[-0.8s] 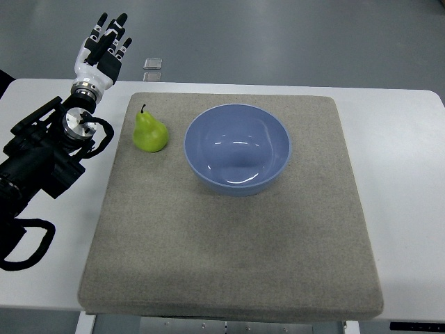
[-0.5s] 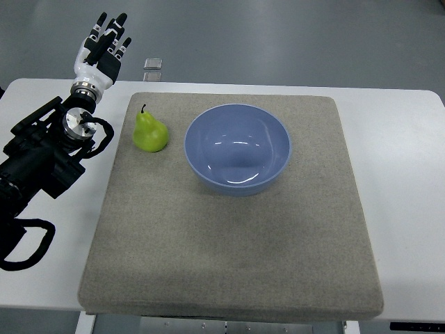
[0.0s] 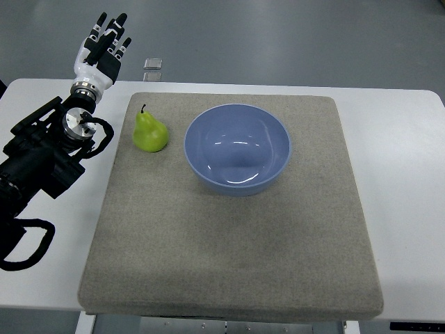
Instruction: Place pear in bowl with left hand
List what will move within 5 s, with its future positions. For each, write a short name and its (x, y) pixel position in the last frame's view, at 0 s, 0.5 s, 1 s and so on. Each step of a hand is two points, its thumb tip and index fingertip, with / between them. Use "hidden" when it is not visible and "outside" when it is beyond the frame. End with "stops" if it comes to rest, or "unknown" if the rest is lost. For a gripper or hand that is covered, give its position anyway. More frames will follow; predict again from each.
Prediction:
green pear: (150, 134) (150, 134) (150, 134) (150, 134) (150, 134) (150, 134) (150, 133) (150, 132) (151, 132) (151, 130) (155, 116)
black and white robot hand: (125, 15)/(105, 13) (135, 13)/(114, 8) (153, 22)/(132, 0) (179, 66)/(184, 7) (150, 103)/(179, 54) (141, 125)/(176, 84) (135, 142)/(173, 108) (140, 145)/(172, 116) (145, 147)/(171, 123) (150, 148)/(171, 128) (154, 134)/(174, 114)

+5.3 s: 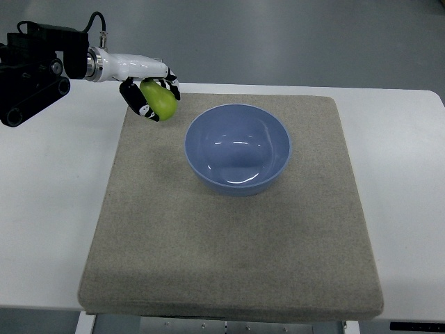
green pear: (160, 101) (189, 76) (223, 92) (248, 114) (246, 137) (248, 136) (243, 154) stops
black and white robot hand: (158, 120)/(179, 99) (187, 97)/(210, 75) (219, 113)/(245, 91) (243, 135)/(270, 116) (240, 157)/(268, 139) (242, 157)/(270, 138) (241, 159)/(283, 134) (256, 109)/(294, 69) (235, 70)/(250, 24) (204, 39)/(197, 2) (172, 22)/(157, 5)

